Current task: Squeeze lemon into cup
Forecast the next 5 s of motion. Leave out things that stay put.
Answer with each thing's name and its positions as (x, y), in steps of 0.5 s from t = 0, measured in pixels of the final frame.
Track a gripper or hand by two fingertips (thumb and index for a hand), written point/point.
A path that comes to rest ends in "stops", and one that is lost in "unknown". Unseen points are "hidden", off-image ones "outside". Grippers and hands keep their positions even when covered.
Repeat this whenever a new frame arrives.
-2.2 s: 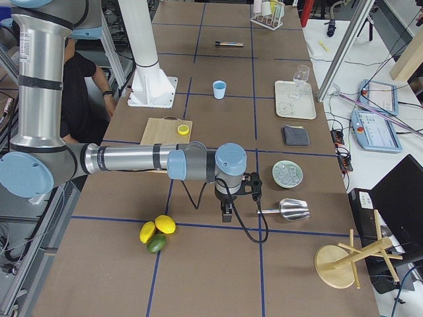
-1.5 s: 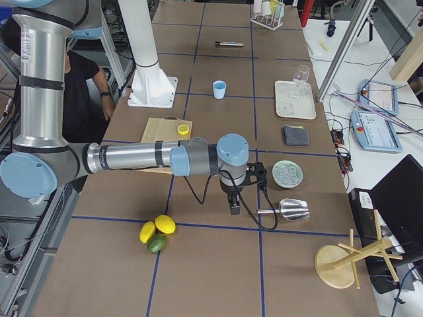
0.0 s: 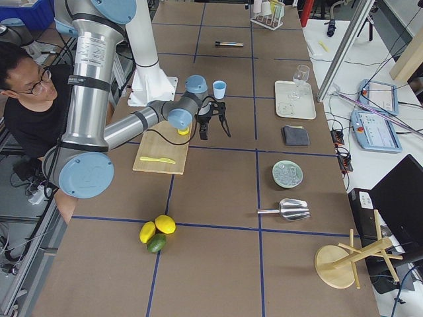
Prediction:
robot's left gripper: (249, 4)/(246, 9) (244, 13)/(243, 18) stops
robot's right gripper: (208, 125)/(207, 140) (194, 115)/(193, 128) (187, 116)/(185, 128) (184, 122)/(183, 134) (183, 124)/(181, 136) (183, 123)/(181, 134) stops

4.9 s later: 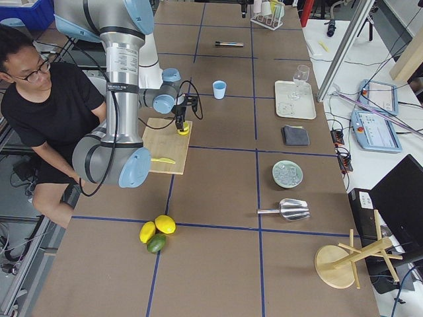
yellow lemon slice: (184, 125) (188, 120) (192, 115) (198, 106) (207, 92) (215, 81) (217, 82) (220, 82) (221, 82) hidden hidden
hand on the left: (87, 181)/(86, 187) (87, 180)/(86, 187) (88, 180)/(87, 186) (88, 179)/(88, 186) (88, 178)/(88, 185) (89, 177)/(89, 184) (89, 176)/(89, 184) (89, 176)/(89, 184) (92, 167)/(93, 174) (99, 150)/(100, 157) (99, 149)/(100, 155)
robot's right gripper: (183, 123)/(182, 131) (184, 120)/(183, 129) (188, 115)/(187, 123) (198, 103)/(196, 112) (206, 85)/(204, 93) (213, 78)/(212, 85) (218, 79)/(216, 86) (219, 80)/(217, 86) (220, 79)/(218, 86) (221, 75)/(218, 85) (230, 84)/(229, 94)

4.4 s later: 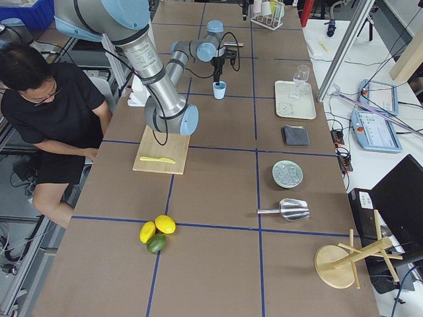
steel muddler with black tip: (229, 44) (229, 44) (229, 44) (229, 44) (229, 44) (229, 44) (229, 44) (231, 42) (234, 39) (240, 35) (238, 39)
hand on the left: (98, 151)/(100, 157) (99, 149)/(100, 156) (99, 148)/(101, 155) (98, 150)/(100, 157) (96, 155)/(97, 162) (93, 160)/(93, 168) (91, 170)/(90, 178) (89, 175)/(89, 183) (89, 176)/(89, 184) outside outside
robot's left gripper: (245, 16)/(244, 20) (245, 18)/(244, 22) (236, 23)/(236, 28) (229, 33)/(228, 39) (230, 39)/(229, 46) (231, 41)/(231, 47) (231, 44)/(231, 47) (232, 43)/(232, 45) (243, 33)/(243, 35) (246, 31)/(245, 34) (244, 36)/(243, 38)
robot's right gripper: (220, 76)/(218, 85) (227, 80)/(225, 90) (237, 89)/(237, 100) (242, 91)/(243, 105) (247, 100)/(250, 116) (248, 101)/(250, 118) (248, 101)/(250, 117) (248, 102)/(251, 118) (241, 111)/(243, 128) (233, 130)/(234, 147) (225, 147)/(226, 166)

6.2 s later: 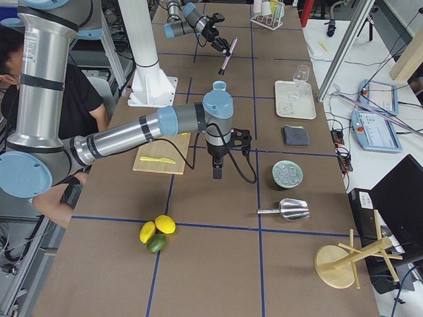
steel muddler with black tip: (228, 56) (227, 60) (227, 66) (226, 73) (228, 73) (237, 60) (245, 48) (243, 42) (239, 37) (234, 34) (229, 35)
robot's left gripper: (232, 54)/(230, 55) (231, 63)/(228, 64) (230, 67)/(228, 68) (230, 73)/(228, 74) (229, 75)/(227, 76) (234, 62)/(232, 63) (249, 47)/(247, 48) (247, 42)/(246, 44) (241, 37)/(240, 39) (235, 34)/(234, 37) (231, 35)/(231, 38)
robot's right gripper: (218, 157)/(218, 177) (218, 157)/(217, 177) (218, 156)/(217, 177) (218, 156)/(217, 176) (218, 155)/(217, 176) (218, 155)/(217, 176) (219, 155)/(218, 176) (220, 163)/(219, 184) (218, 178)/(219, 199) (219, 185)/(221, 208) (220, 184)/(223, 206)

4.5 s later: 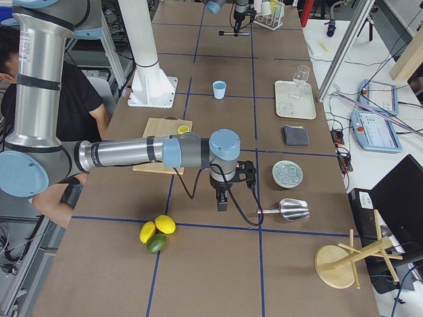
robot's left gripper: (235, 34)/(234, 37) (231, 35)/(231, 38) (230, 37)/(229, 39) (231, 35)/(230, 40) (245, 20)/(244, 26) outside/(249, 5) outside stops

